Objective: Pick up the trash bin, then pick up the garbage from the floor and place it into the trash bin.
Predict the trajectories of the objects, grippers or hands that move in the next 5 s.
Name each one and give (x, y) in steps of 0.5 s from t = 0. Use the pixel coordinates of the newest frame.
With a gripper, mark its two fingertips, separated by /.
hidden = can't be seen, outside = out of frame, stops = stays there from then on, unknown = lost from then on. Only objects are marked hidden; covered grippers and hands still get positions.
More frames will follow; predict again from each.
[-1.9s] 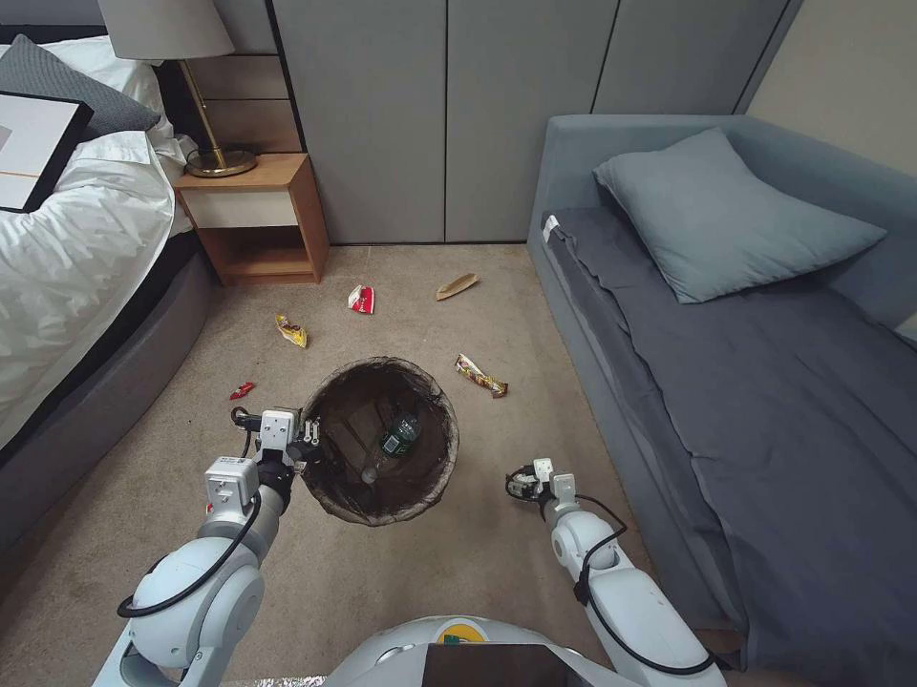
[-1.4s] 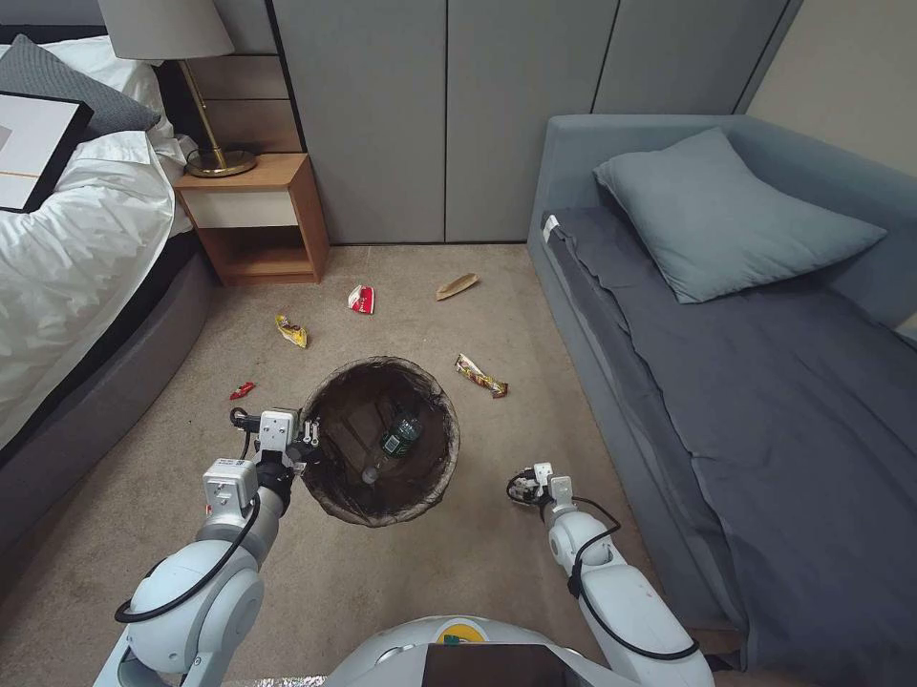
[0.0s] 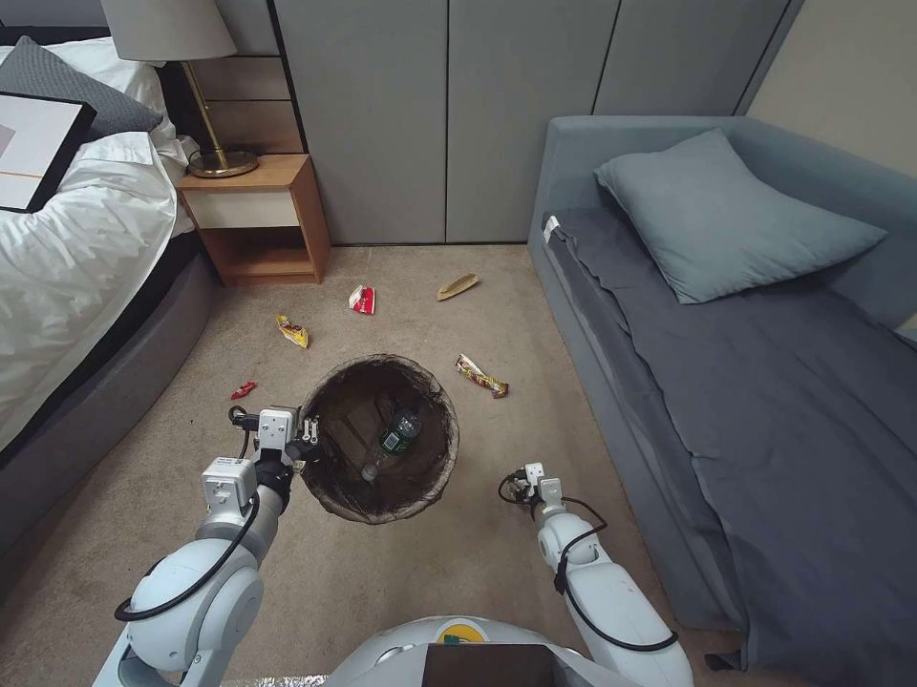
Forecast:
round trash bin with dark liner: (380, 438) (378, 441) (380, 442) (377, 448) (375, 454) (379, 457) (383, 461) (383, 461) (383, 461) (379, 457) (369, 451)
crumpled white tissue: hidden hidden (542, 451) (557, 385) (518, 345) (444, 381) (384, 440) (389, 471) (394, 495) (390, 493) (379, 485)
plastic bottle with green label: (394, 441) (393, 444) (394, 445) (393, 452) (389, 461) (393, 467) (396, 472) (398, 469) (400, 467) (394, 466) (383, 456)
robot's left gripper: (319, 397)/(321, 397) (319, 399)/(321, 399) (320, 400)/(322, 400) (319, 406)/(321, 406) (317, 413)/(319, 413) (325, 414)/(327, 414) (330, 418)/(331, 418) (332, 418)/(333, 418) (331, 418)/(333, 418) (327, 416)/(328, 416) (310, 407)/(312, 407)
robot's right gripper: (536, 482)/(512, 485) (530, 482)/(519, 483) (541, 452)/(541, 452) (557, 383)/(557, 383) (521, 347)/(520, 347) (439, 394)/(439, 394) (381, 458)/(381, 458) (385, 454)/(368, 474) (404, 426)/(361, 475) (463, 343)/(411, 386) (598, 334)/(536, 350)

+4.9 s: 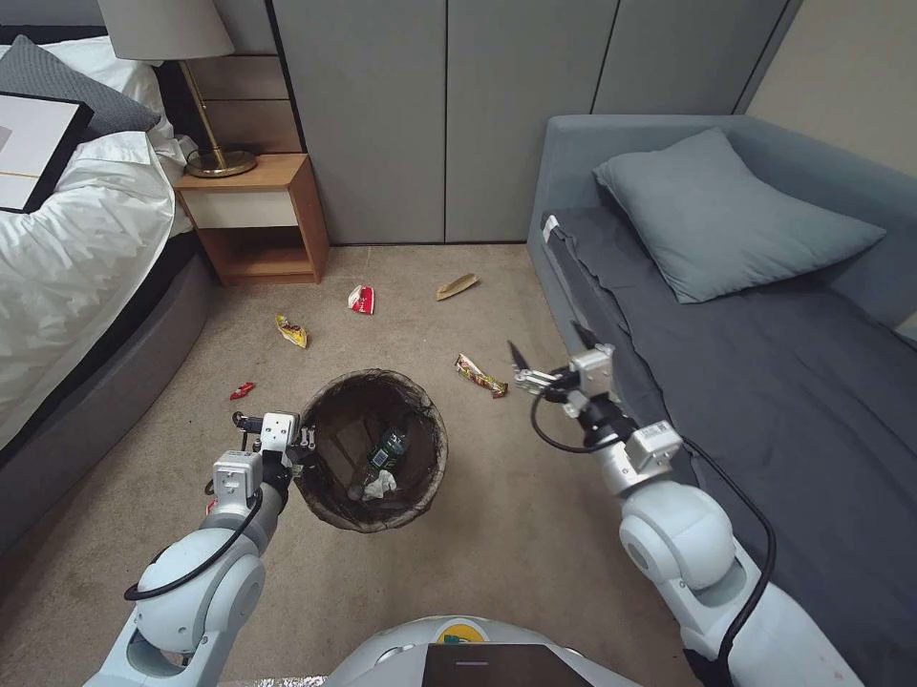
round trash bin with dark liner: (370, 451) (366, 450) (362, 449) (359, 448) (359, 448) (357, 448) (352, 445) (348, 444) stops
crumpled white tissue: (380, 485) (376, 483) (372, 481) (368, 480) (367, 480) (366, 480) (362, 477) (357, 475) (357, 471) stops
long yellow and silver snack wrapper: (481, 376) (482, 382) (482, 387) (483, 396) (485, 420) (487, 442) (489, 454) stops
brown paper bag: (457, 286) (457, 289) (457, 292) (457, 298) (458, 312) (460, 325) (460, 331) stops
plastic bottle with green label: (384, 457) (379, 456) (374, 455) (369, 454) (369, 455) (367, 454) (363, 450) (359, 448) (359, 443) stops
robot's left gripper: (314, 408)/(316, 408) (304, 406)/(305, 407) (301, 408)/(303, 408) (301, 408)/(303, 408) (299, 408)/(301, 408) (300, 408)/(302, 408) (294, 406)/(296, 406) (288, 403)/(290, 403) (286, 399)/(288, 399) stops
robot's right gripper: (577, 326)/(517, 345) (648, 391)/(582, 392) (656, 398)/(590, 399) (656, 400)/(590, 401) (652, 401)/(586, 402) (642, 400)/(578, 402) (611, 393)/(552, 398) (549, 411)/(504, 424) (541, 419)/(500, 433) (515, 428)/(477, 444) (503, 444)/(466, 458)

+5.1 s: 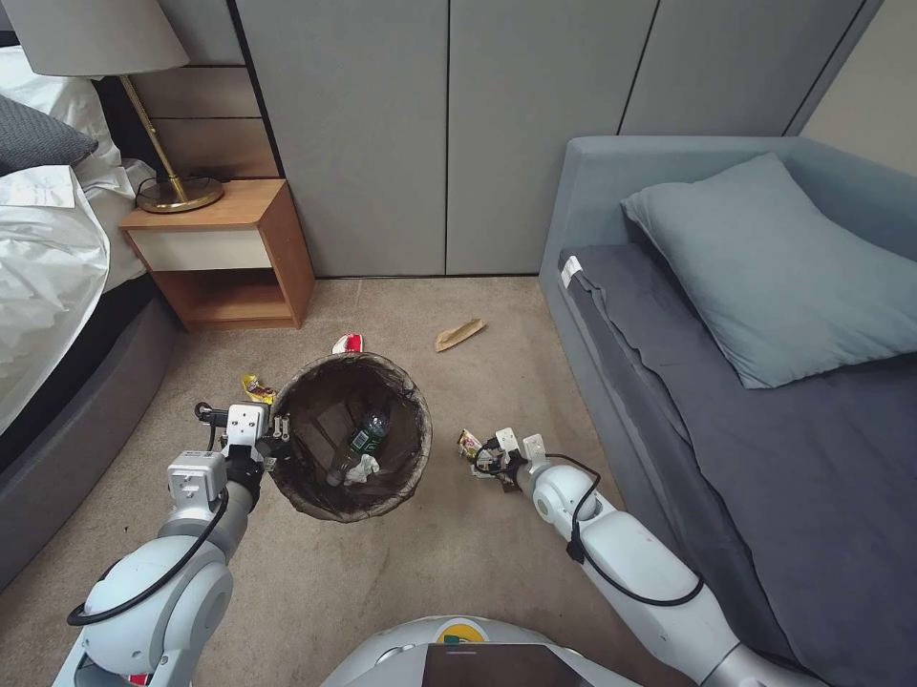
crumpled white tissue: (361, 468) (360, 467) (360, 467) (360, 467) (360, 466) (360, 466) (360, 469) (360, 475) (365, 478) (373, 477) (379, 477)
long yellow and silver snack wrapper: (490, 461) (490, 461) (490, 461) (490, 461) (488, 459) (487, 442) (494, 404) (490, 336) (440, 325) (385, 364) (365, 397)
plastic bottle with green label: (364, 441) (362, 439) (362, 439) (362, 439) (362, 439) (361, 439) (362, 440) (364, 448) (367, 452) (374, 452) (379, 452)
robot's left gripper: (288, 395)/(290, 395) (286, 394)/(288, 394) (285, 394)/(287, 394) (284, 393)/(286, 393) (284, 393)/(286, 393) (283, 393)/(285, 393) (285, 395)/(286, 395) (291, 400)/(293, 401) (300, 401)/(302, 401) (309, 399)/(311, 399) (318, 402)/(320, 402)
robot's right gripper: (504, 445)/(467, 459) (495, 445)/(459, 458) (497, 450)/(462, 461) (498, 456)/(464, 467) (491, 459)/(471, 465) (484, 462)/(482, 462) (487, 425)/(487, 425) (492, 353)/(492, 353) (440, 339)/(440, 339) (384, 404)/(384, 404) (361, 422)/(360, 423)

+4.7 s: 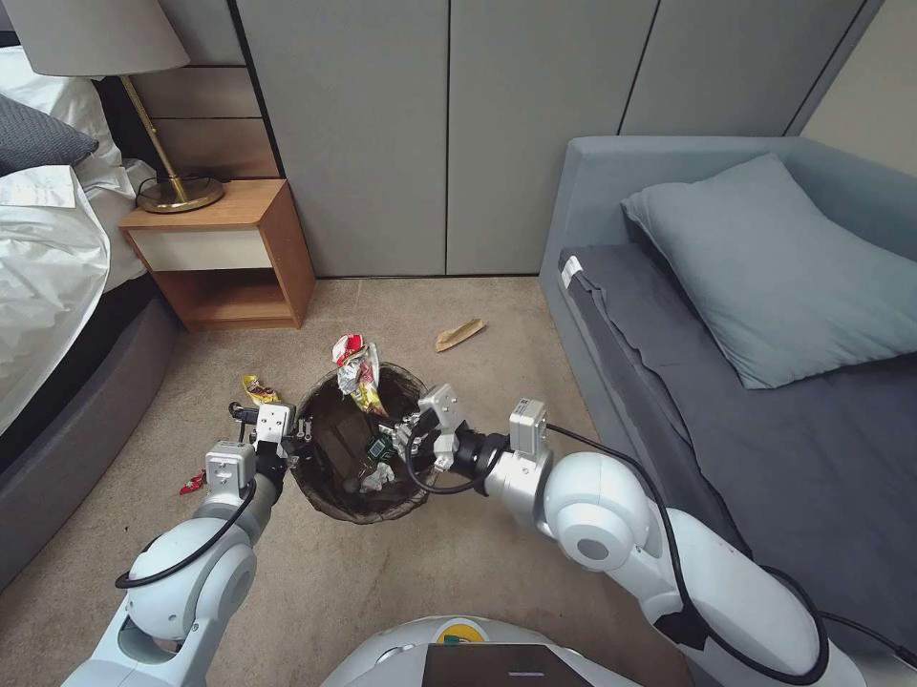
long yellow and silver snack wrapper: (364, 384) (365, 406) (366, 428) (368, 434) (370, 431) (363, 431) (358, 433) stops
brown paper bag: (460, 335) (460, 335) (460, 335) (460, 335) (460, 335) (460, 335) (460, 335) (470, 335) (481, 336) (493, 336) (497, 346)
robot's left gripper: (313, 400)/(315, 400) (319, 401)/(321, 402) (317, 400)/(319, 400) (317, 401)/(319, 401) (310, 401)/(312, 401) (301, 401)/(303, 401) (297, 404)/(299, 404) stops
robot's right gripper: (370, 421)/(370, 421) (367, 421)/(355, 430) (383, 415)/(343, 447) (400, 388)/(349, 427) (495, 314)/(440, 339) (633, 337)/(567, 342) (635, 361)/(570, 361) (642, 371)/(578, 371) (641, 373)/(578, 373) (637, 374)/(575, 374) (629, 374)/(568, 374)

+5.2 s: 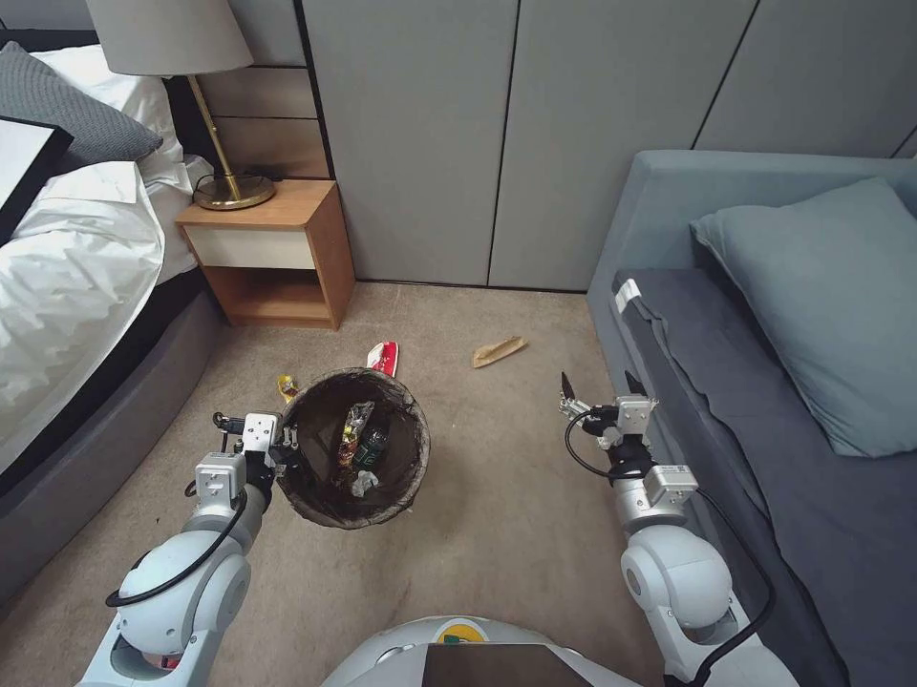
brown paper bag: (499, 352) (504, 376) (508, 408) (512, 440) (515, 453) (516, 457) (516, 457) (516, 457) (516, 457) (516, 457) (526, 443)
robot's right gripper: (626, 374)/(566, 374) (621, 375)/(561, 375) (615, 375)/(556, 376) (612, 376)/(552, 377) (587, 403)/(536, 399) (553, 434)/(510, 425) (544, 451)/(504, 436) (544, 465)/(506, 446) (529, 469)/(492, 452) (518, 467)/(493, 455) (509, 459)/(503, 457)

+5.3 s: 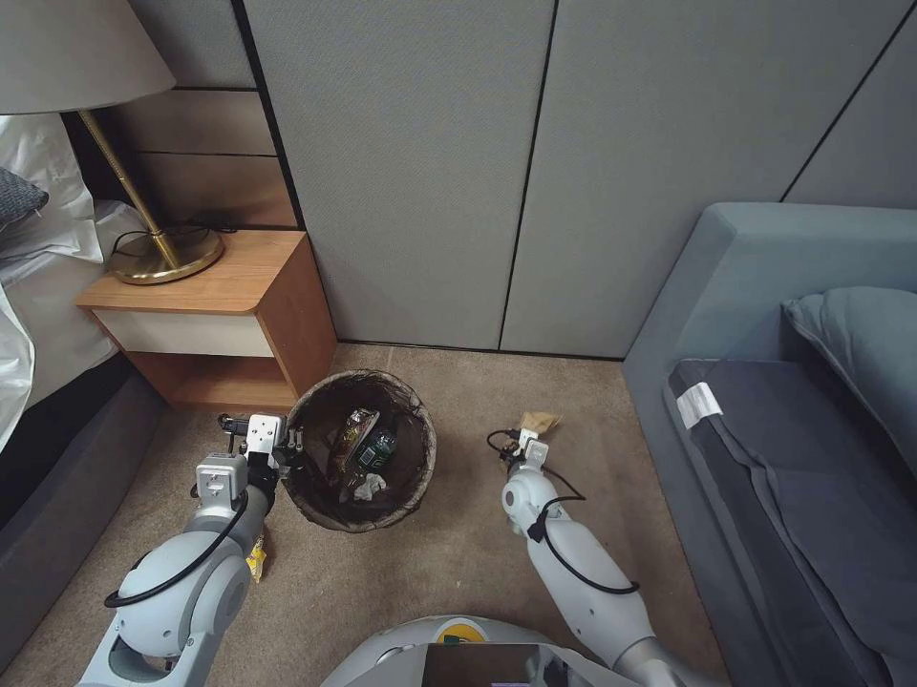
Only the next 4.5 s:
brown paper bag: (532, 435) (546, 369) (502, 335) (427, 362) (373, 403) (347, 447) (353, 487) (353, 486) (348, 486) (346, 488)
robot's right gripper: (513, 446)/(513, 446) (530, 376)/(529, 376) (489, 346)/(489, 346) (417, 391)/(416, 391) (362, 445)/(362, 445) (372, 440)/(351, 460) (393, 419)/(345, 465) (507, 323)/(451, 345) (621, 351)/(556, 358) (648, 369)/(581, 370)

